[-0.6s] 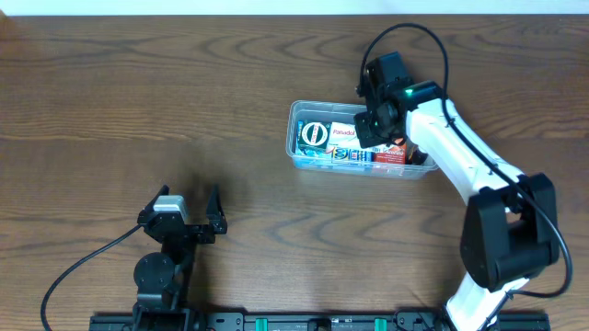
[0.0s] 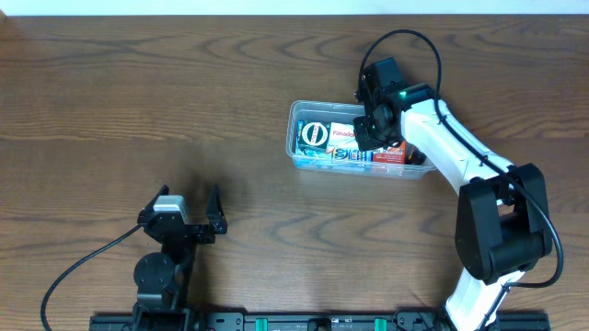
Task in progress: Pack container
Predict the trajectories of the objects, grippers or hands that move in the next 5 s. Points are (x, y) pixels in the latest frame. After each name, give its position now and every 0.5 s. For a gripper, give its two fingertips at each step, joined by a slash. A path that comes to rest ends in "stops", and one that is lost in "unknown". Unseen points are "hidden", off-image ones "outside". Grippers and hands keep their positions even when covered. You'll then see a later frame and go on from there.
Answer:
robot's right gripper: (368, 137)/(368, 137) (398, 88)/(398, 88) (526, 204)/(526, 204) outside outside outside (498, 286)/(560, 269) (422, 208)/(471, 194) (406, 194)/(448, 182) (390, 201)/(430, 185) (401, 194)/(446, 184)

